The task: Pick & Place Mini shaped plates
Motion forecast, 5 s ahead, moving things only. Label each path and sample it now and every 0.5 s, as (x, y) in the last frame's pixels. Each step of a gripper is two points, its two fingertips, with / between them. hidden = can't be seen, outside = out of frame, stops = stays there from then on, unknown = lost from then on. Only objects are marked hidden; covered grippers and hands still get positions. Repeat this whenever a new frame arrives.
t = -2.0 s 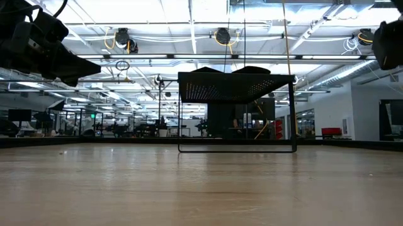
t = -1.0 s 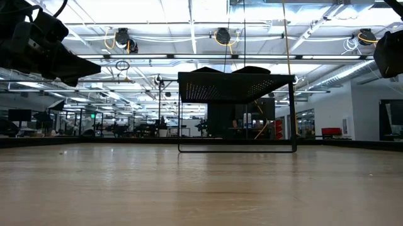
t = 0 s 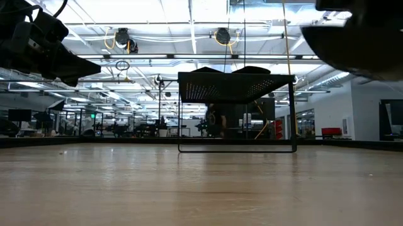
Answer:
small dark shaped plate: (365, 53) (256, 10) (239, 35) (250, 42) (250, 53) (250, 64) (250, 71) stops
robot's right gripper: (342, 42)/(342, 42) (266, 17)/(266, 17) (258, 38)/(258, 38) (269, 44)/(269, 44) (270, 45)/(270, 45) (269, 44)/(271, 48) (261, 21)/(264, 28) outside outside outside outside

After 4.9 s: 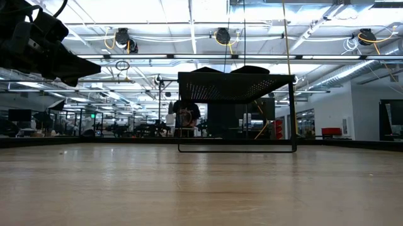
small dark shaped plate: hidden hidden hidden hidden (385, 143) (375, 143) (364, 150) (364, 151) (367, 152) (370, 152) (370, 152)
robot's right gripper: outside outside outside outside (397, 115)/(397, 115) (369, 115)/(369, 116) (341, 109)/(345, 112) (369, 118)/(374, 120) (368, 120)/(378, 123) (373, 137)/(381, 140) (374, 129)/(375, 130)

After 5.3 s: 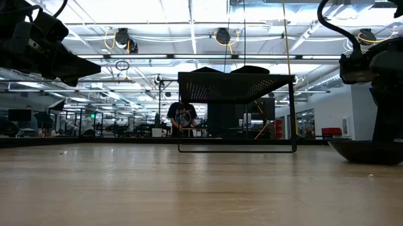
small dark shaped plate: (370, 153) (336, 89) (272, 14) (243, 23) (247, 54) (248, 55) (249, 62) (250, 68) stops
robot's right gripper: (373, 128)/(374, 128) (345, 83)/(345, 83) (262, 4)/(262, 4) (263, 38)/(263, 38) (266, 51)/(266, 51) (267, 51)/(267, 51) (266, 50)/(267, 52) (266, 50)/(268, 52) (257, 23)/(258, 28) outside outside

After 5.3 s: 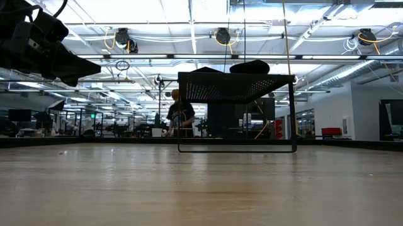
small dark shaped plate: hidden hidden hidden hidden hidden (373, 159) (373, 159) (373, 159) (373, 159) (373, 158) (359, 131)
robot's right gripper: outside outside outside outside (347, 131)/(346, 132) (339, 84)/(341, 97) (381, 115)/(384, 127) (370, 111)/(374, 126) (370, 122)/(374, 136) (371, 125)/(372, 132) (344, 107)/(344, 107)

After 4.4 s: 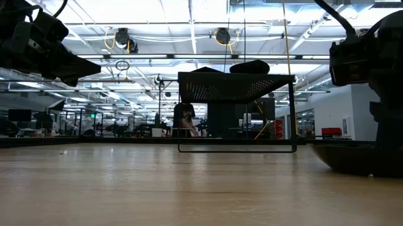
small dark shaped plate: (373, 159) (373, 156) (305, 33) (256, 1) (254, 53) (250, 63) stops
robot's right gripper: (370, 124)/(373, 134) (355, 115)/(354, 116) (286, 49)/(286, 49) (243, 2)/(243, 2) (269, 49)/(269, 49) (261, 55)/(262, 57) (264, 38)/(268, 44) (271, 18)/(274, 28) outside outside outside/(340, 3)

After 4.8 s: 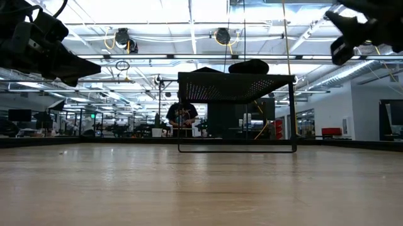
robot's right gripper: (334, 10)/(325, 21) outside (372, 4)/(355, 14) (373, 16)/(356, 25) stops

